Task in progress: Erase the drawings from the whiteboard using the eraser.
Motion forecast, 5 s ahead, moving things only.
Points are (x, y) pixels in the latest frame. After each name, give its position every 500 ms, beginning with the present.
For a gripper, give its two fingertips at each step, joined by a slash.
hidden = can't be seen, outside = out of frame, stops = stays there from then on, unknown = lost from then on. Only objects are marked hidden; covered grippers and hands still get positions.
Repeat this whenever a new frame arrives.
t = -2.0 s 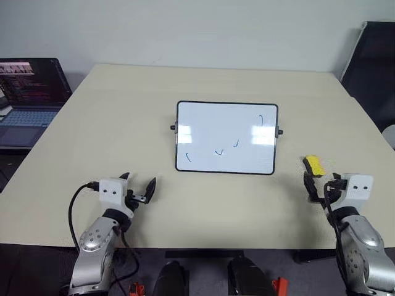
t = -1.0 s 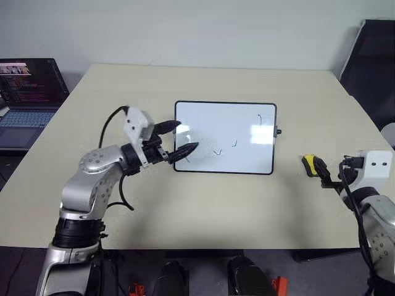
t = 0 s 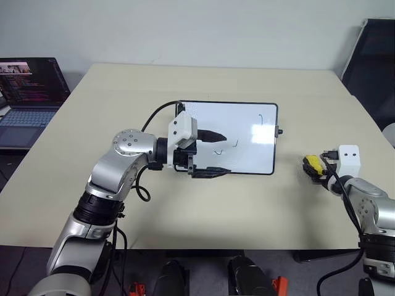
yellow and black eraser: (314, 166) (297, 154) (279, 143) (272, 115) (267, 118) (265, 123) (262, 132) (254, 161) (250, 164) (238, 142) (234, 144)
left gripper: (227, 139)/(231, 171) (220, 134)/(229, 162) (212, 130)/(226, 153) (202, 135)/(217, 155) (200, 132)/(215, 153) (202, 130)/(217, 151) (186, 140)/(200, 160) (165, 143)/(183, 160) (161, 152)/(179, 170) (167, 150)/(185, 169) (169, 149)/(187, 167)
right gripper: (304, 163)/(322, 160) (285, 151)/(303, 149) (267, 139)/(284, 137) (262, 113)/(277, 112) (259, 120)/(272, 115) (257, 125)/(270, 120) (252, 133)/(267, 128) (240, 158)/(260, 157) (235, 161)/(255, 159) (228, 142)/(244, 139) (226, 147)/(239, 140)

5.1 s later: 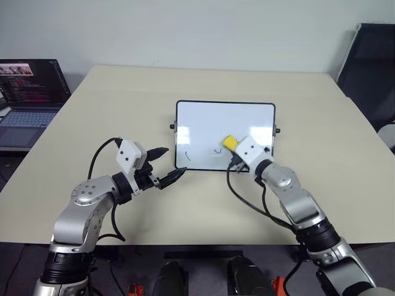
yellow and black eraser: (233, 146) (240, 149) (230, 156) (229, 145) (227, 147) (225, 153) (232, 156) (234, 173) (205, 157) (189, 154) (191, 152)
left gripper: (169, 149)/(187, 167) (169, 150)/(186, 168) (167, 154)/(185, 172) (166, 155)/(183, 173) (167, 155)/(183, 172) (165, 154)/(182, 171) (152, 157)/(172, 172) (138, 161)/(159, 174) (142, 160)/(162, 175) (148, 160)/(167, 176) (153, 156)/(172, 173)
right gripper: (226, 149)/(238, 142) (233, 153)/(245, 145) (225, 160)/(233, 152) (224, 149)/(225, 137) (222, 152)/(220, 139) (218, 156)/(220, 145) (219, 155)/(237, 151) (222, 174)/(238, 168) (200, 162)/(205, 151) (185, 160)/(185, 148) (187, 157)/(187, 146)

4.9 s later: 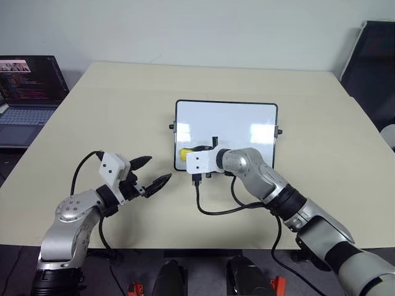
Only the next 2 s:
yellow and black eraser: (190, 154) (193, 142) (260, 128) (291, 149) (305, 162)
left gripper: (152, 157)/(172, 173) (156, 155)/(175, 172) (188, 141)/(203, 163) (225, 147)/(231, 174) (254, 153)/(253, 181)
right gripper: (186, 160)/(186, 148) (188, 148)/(188, 136) (249, 125)/(267, 125) (281, 145)/(298, 144) (297, 158)/(312, 156)

